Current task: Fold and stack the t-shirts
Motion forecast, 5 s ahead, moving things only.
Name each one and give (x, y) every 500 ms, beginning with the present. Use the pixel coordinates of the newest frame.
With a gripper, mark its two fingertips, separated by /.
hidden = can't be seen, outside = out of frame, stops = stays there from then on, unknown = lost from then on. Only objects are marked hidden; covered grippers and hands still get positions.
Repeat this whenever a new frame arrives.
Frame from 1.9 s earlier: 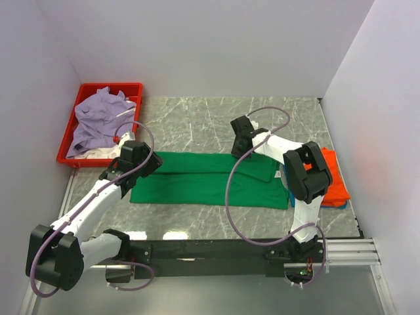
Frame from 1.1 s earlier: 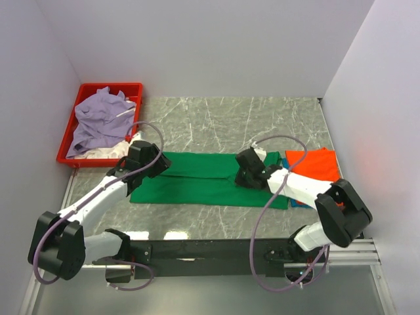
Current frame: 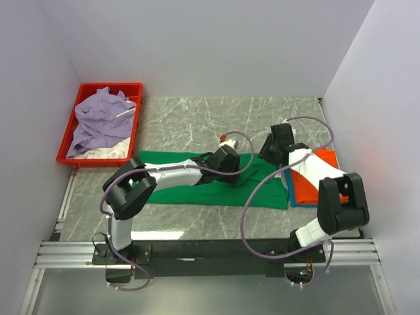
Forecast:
robot's left gripper: (229, 176)/(238, 178) (231, 178)/(238, 179) (233, 180)/(237, 181) (235, 181)/(235, 181) (234, 175)/(234, 175) (231, 182)/(237, 184) (234, 191)/(241, 194) (237, 187)/(244, 190) (236, 189)/(236, 189) (234, 186)/(239, 188) (235, 190)/(240, 193)
robot's right gripper: (260, 156)/(267, 160) (255, 156)/(262, 160) (256, 161)/(260, 163) (260, 164)/(260, 164) (265, 168)/(265, 168) (266, 178)/(266, 178) stops

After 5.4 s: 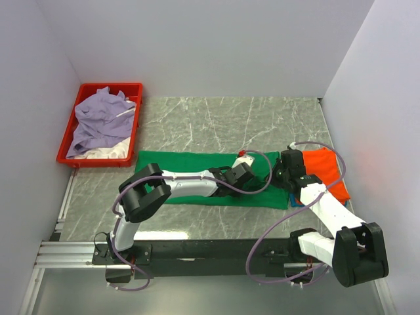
green t-shirt: (211, 179) (211, 179) (211, 179) (211, 179) (211, 179) (211, 179) (210, 177) (199, 185) (204, 192) stops
robot's left gripper: (235, 189)/(235, 189) (231, 184)/(231, 184) (225, 189)/(226, 190) (220, 183)/(225, 185) (209, 182)/(213, 182) (198, 182)/(202, 182) (186, 188)/(188, 188) (194, 205)/(195, 205) (218, 207)/(221, 206) (215, 168)/(221, 167) (216, 159)/(228, 162)
robot's right gripper: (266, 178)/(266, 178) (265, 185)/(265, 185) (262, 186)/(265, 188) (259, 188)/(262, 189) (252, 200)/(254, 201) (255, 183)/(258, 185) (249, 180)/(253, 181) (236, 158)/(239, 159) (228, 143)/(231, 144) (239, 132)/(243, 133) (254, 166)/(258, 168)

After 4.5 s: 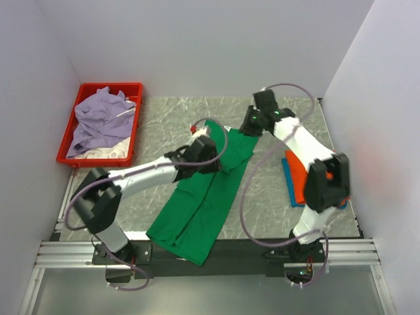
green t-shirt: (204, 192) (205, 192) (204, 185) (198, 172) (197, 168) (196, 164) (196, 162) (196, 163) (202, 167) (205, 170) (205, 170)
robot's left gripper: (215, 168)/(221, 167) (216, 159)/(228, 162) (216, 152)/(228, 153) (199, 133)/(209, 127) (196, 135)/(208, 127) (166, 171)/(176, 164) (150, 203)/(159, 196) (153, 204)/(160, 198) (161, 211)/(170, 205) (172, 225)/(179, 222) (176, 230)/(178, 229)
robot's right gripper: (240, 132)/(243, 133) (254, 166)/(258, 168) (258, 173)/(262, 175) (255, 177)/(259, 178) (246, 177)/(250, 179) (223, 215)/(227, 216) (214, 222)/(220, 224) (209, 221)/(211, 222) (228, 226)/(228, 226) (233, 229)/(233, 229) (231, 230)/(235, 231)

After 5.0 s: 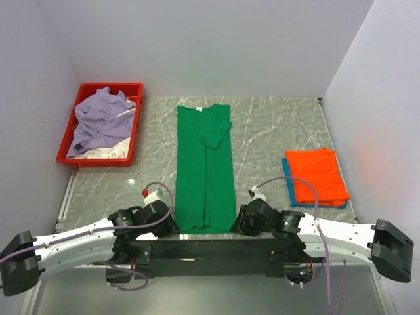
green t-shirt: (205, 170) (205, 170) (205, 170) (205, 170) (205, 158) (205, 149) (205, 144) stops
robot's left gripper: (176, 230)/(178, 229) (173, 231)/(181, 227) (173, 230)/(176, 228) (177, 226)/(177, 226) (182, 189)/(182, 189) (185, 159)/(185, 159) (183, 142)/(183, 142) (180, 143)/(183, 142) (178, 139)/(182, 137) (192, 163)/(192, 163) (189, 170)/(189, 170)
robot's right gripper: (230, 230)/(234, 230) (232, 229)/(237, 230) (233, 227)/(237, 228) (233, 226)/(233, 226) (232, 188)/(232, 188) (224, 159)/(224, 159) (225, 142)/(225, 142) (227, 138)/(228, 138) (227, 136)/(234, 139) (213, 160)/(220, 162) (221, 167)/(229, 169)

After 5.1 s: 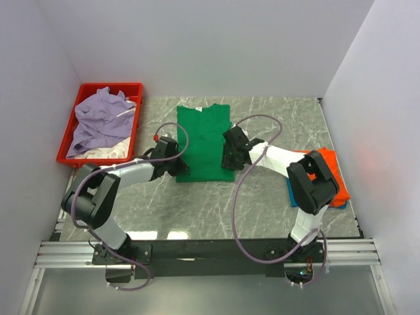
green t-shirt: (205, 144) (205, 144) (205, 144) (206, 146) (206, 146) (206, 146) (206, 146) (206, 153) (208, 170) (207, 173) (206, 163)
robot's left gripper: (189, 169)/(189, 169) (185, 175)/(185, 175) (184, 178)/(184, 178) (184, 179)/(184, 179) (177, 174)/(182, 171) (175, 184)/(182, 179) (180, 179)/(184, 177) (180, 185)/(180, 185) (182, 207)/(182, 207) (182, 201)/(182, 201) (177, 172)/(177, 172)
robot's right gripper: (222, 167)/(230, 168) (211, 175)/(219, 175) (215, 179)/(222, 179) (225, 180)/(232, 182) (235, 182)/(241, 185) (233, 181)/(239, 184) (231, 179)/(234, 181) (235, 187)/(235, 187) (241, 210)/(241, 210) (245, 200)/(245, 200) (238, 168)/(238, 168)

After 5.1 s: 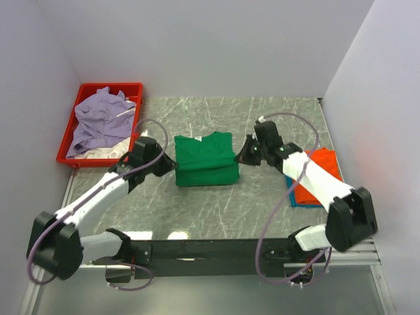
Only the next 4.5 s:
green t-shirt: (205, 161) (204, 153) (203, 145) stops
robot's left gripper: (177, 165)/(177, 165) (176, 139)/(176, 139) (169, 133)/(178, 125) (179, 128)/(180, 128) (182, 127)/(182, 127) (181, 128)/(184, 125) (207, 136)/(211, 134) (212, 155)/(215, 153) stops
robot's right gripper: (236, 160)/(236, 160) (231, 135)/(231, 135) (229, 122)/(237, 126) (222, 130)/(230, 133) (212, 123)/(218, 127) (223, 122)/(228, 126) (236, 117)/(243, 123) (227, 138)/(236, 142) (223, 142)/(234, 145) (224, 144)/(225, 144)

